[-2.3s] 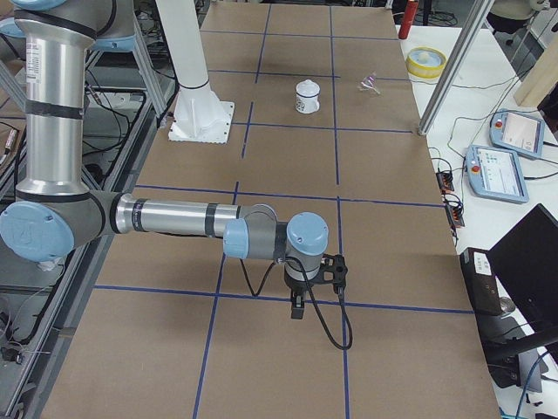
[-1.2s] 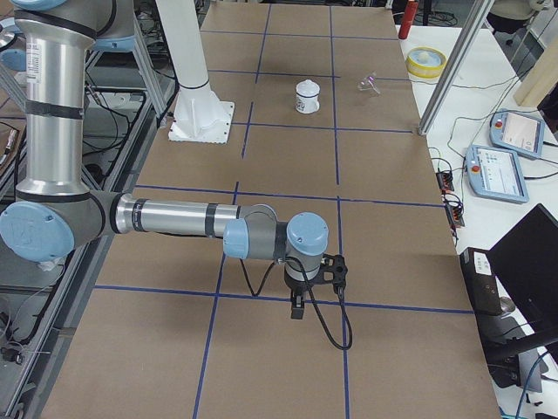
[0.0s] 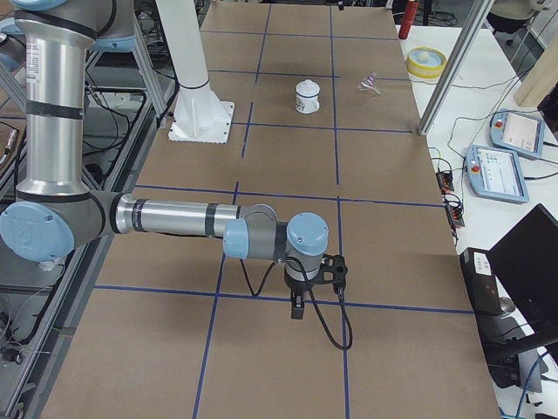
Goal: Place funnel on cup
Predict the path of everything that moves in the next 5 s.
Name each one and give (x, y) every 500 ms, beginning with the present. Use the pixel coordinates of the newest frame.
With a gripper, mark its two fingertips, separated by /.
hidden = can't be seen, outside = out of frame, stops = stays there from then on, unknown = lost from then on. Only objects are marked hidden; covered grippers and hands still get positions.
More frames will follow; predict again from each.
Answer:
white round lid with knob: (307, 86) (307, 86) (307, 86) (307, 86) (307, 86) (307, 86) (307, 86) (305, 80) (303, 69) (302, 69) (302, 79)
robot's left gripper: (339, 17)/(338, 22) (319, 57)/(322, 66) (309, 76)/(313, 87) (307, 79)/(311, 90) (307, 79)/(311, 90) (308, 82)/(310, 89) (308, 83)/(309, 87) (307, 71)/(308, 75) (304, 57)/(303, 61) (305, 68)/(305, 71) (303, 77)/(302, 80)

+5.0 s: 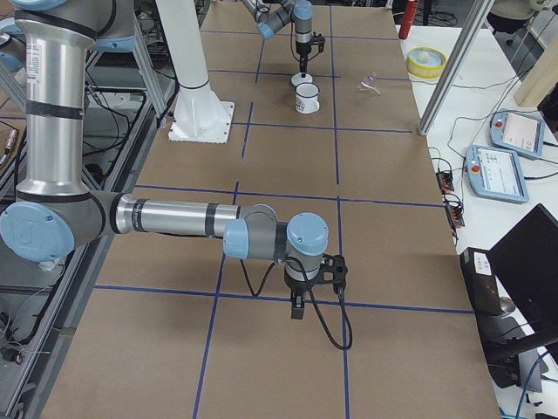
clear funnel: (369, 84) (369, 84) (369, 84) (369, 84) (369, 84) (369, 84) (369, 83) (371, 81) (374, 78) (375, 62) (335, 59)
robot's left gripper: (303, 76)/(302, 80) (303, 75)/(301, 82) (317, 60)/(318, 69) (337, 58)/(347, 57) (351, 69)/(364, 61) (359, 77)/(372, 67) (362, 81)/(376, 72) (370, 80)/(373, 78) (376, 71)/(377, 71) (375, 51)/(376, 51) (343, 45)/(344, 45)

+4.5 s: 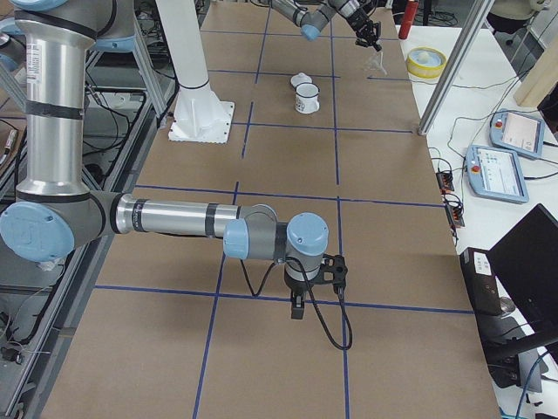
clear funnel: (375, 61) (333, 59) (310, 63) (305, 73) (305, 81) (307, 88) stops
robot's left gripper: (374, 50)/(375, 50) (340, 46)/(341, 46) (313, 70)/(314, 70) (312, 82)/(313, 82) (316, 91)/(316, 92) (315, 93)/(316, 93) (311, 85)/(316, 92) (323, 50)/(325, 60) (345, 2)/(340, 12) outside outside

